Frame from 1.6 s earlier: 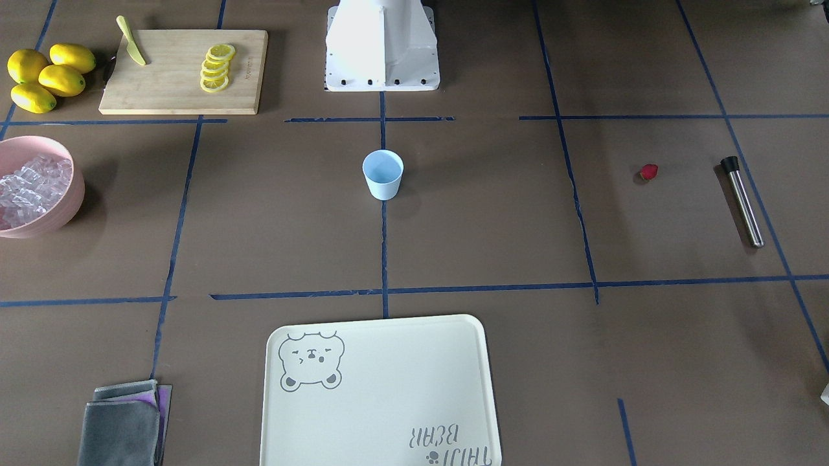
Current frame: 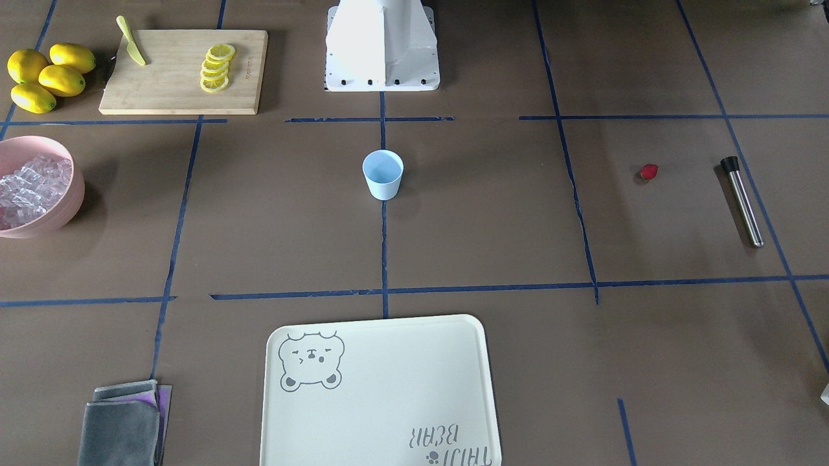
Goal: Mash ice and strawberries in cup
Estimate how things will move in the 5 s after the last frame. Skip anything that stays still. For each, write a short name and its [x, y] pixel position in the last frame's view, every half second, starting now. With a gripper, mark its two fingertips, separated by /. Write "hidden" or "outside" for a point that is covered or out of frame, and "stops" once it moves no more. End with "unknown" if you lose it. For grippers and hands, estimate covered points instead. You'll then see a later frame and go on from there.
clear ice cube: [25, 194] [25, 194] [25, 194] [25, 194] [25, 194] [25, 194] [25, 194] [25, 194] [25, 194] [26, 194] [16, 175]
robot's right gripper: outside outside [4, 181]/outside [33, 186]/outside [45, 187]/[2, 207] [46, 189]/[11, 206] [46, 189]/[13, 205] [46, 187]/[14, 202] [45, 186]/[14, 200] [37, 190]/[24, 196] [25, 180]/[12, 185]

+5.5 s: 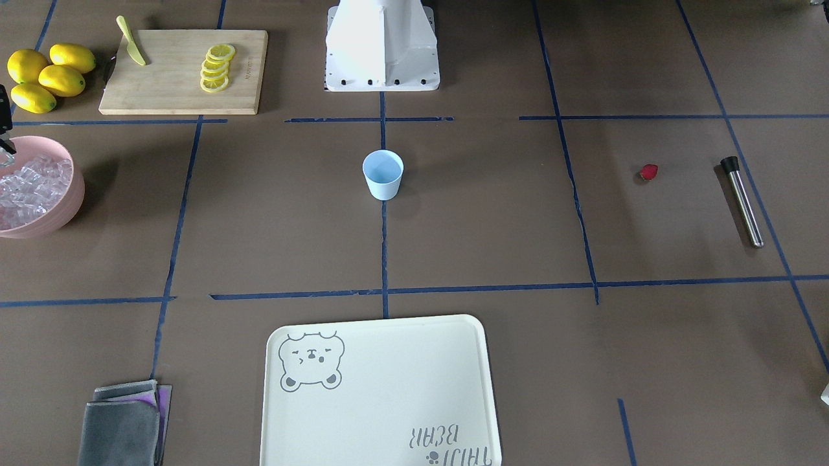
clear ice cube: [5, 157] [152, 140] [296, 124] [370, 130] [379, 139] [382, 147] [385, 148] hidden hidden hidden hidden
robot's right gripper: [12, 151]/outside [122, 144]/[108, 149] [304, 118]/[292, 121] [381, 124]/[370, 124] [389, 140]/[378, 140] [388, 145]/[377, 145] [396, 144]/[370, 145] [405, 142]/[361, 142] [369, 140]/[319, 141] [260, 156]/[209, 149] [153, 169]/[103, 156]

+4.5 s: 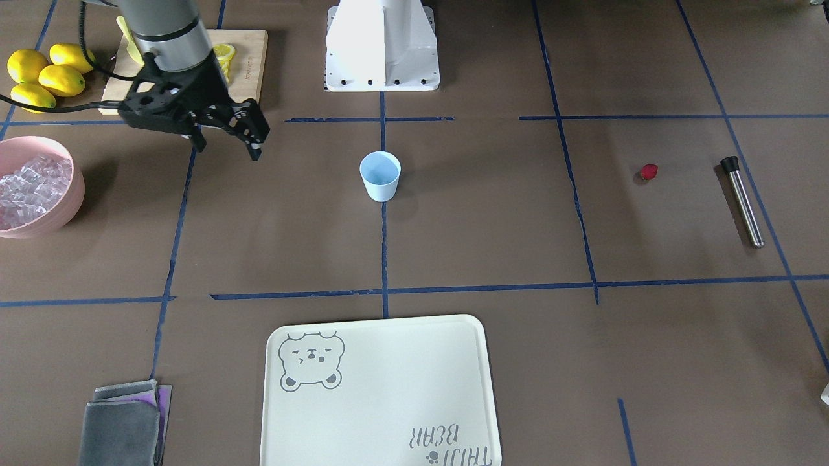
robot's right gripper: [258, 156]/[207, 149] [151, 169]/[101, 156] [86, 160]/[42, 149] [64, 167]/[23, 157] [56, 171]/[20, 161] [46, 171]/[13, 161] [44, 178]/[12, 168] stops

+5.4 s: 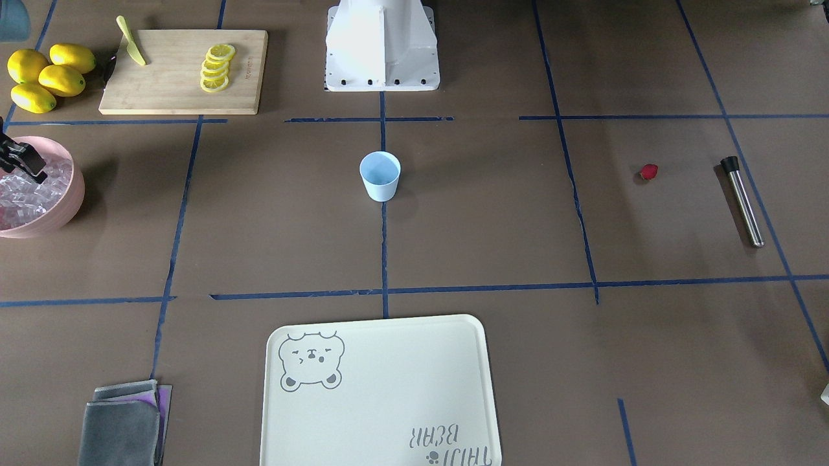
clear ice cube: [43, 176] [45, 165] [48, 154] [50, 142] [157, 142] [275, 143] [354, 145] [367, 150] [380, 155] hidden hidden
robot's right gripper: [45, 180]/[15, 169] [39, 179]/[26, 174] [41, 173]/[30, 169] [46, 147]/[35, 144] [167, 147]/[154, 147] [310, 139]/[296, 139] [377, 151]/[364, 153] [389, 155]/[376, 156] [389, 154]/[376, 154] [398, 151]/[367, 153] [370, 150]/[318, 153]

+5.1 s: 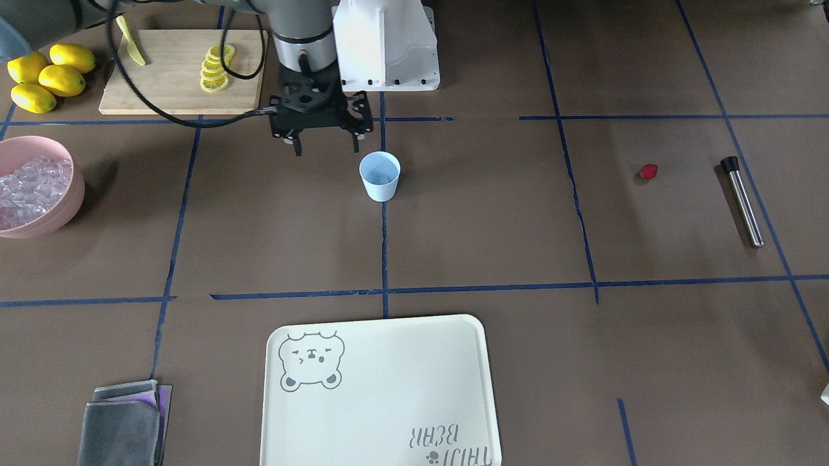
robot's right gripper: [355, 149]/[303, 153] [234, 143]/[176, 149] [105, 143]/[41, 151] [32, 153]/outside [22, 166]/outside [22, 169]/outside [30, 171]/outside [33, 179]/outside [31, 179]/outside [30, 178]/[0, 184] [26, 178]/[12, 182]

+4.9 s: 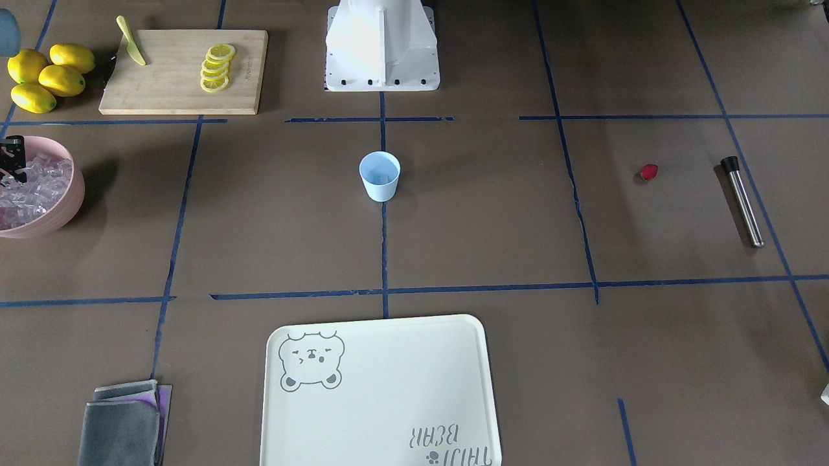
clear ice cube: [10, 183] [16, 163] [88, 170] [179, 165] [273, 156] [368, 147] [377, 149] [380, 153] [381, 159] [381, 167] [381, 174]
robot's left gripper: outside outside outside outside outside/[826, 143] outside/[826, 143] outside/[826, 144] outside/[826, 144] outside/[826, 144] outside/[815, 148] [809, 167]/[767, 163]
robot's right gripper: [26, 179]/[12, 182] [30, 159]/[15, 163] [85, 167]/[70, 172] [252, 148]/[239, 152] [358, 132]/[346, 134] [380, 143]/[368, 145] [382, 152]/[370, 154] [386, 154]/[374, 156] [394, 152]/[368, 156] [392, 148]/[344, 155] [300, 152]/[244, 164]

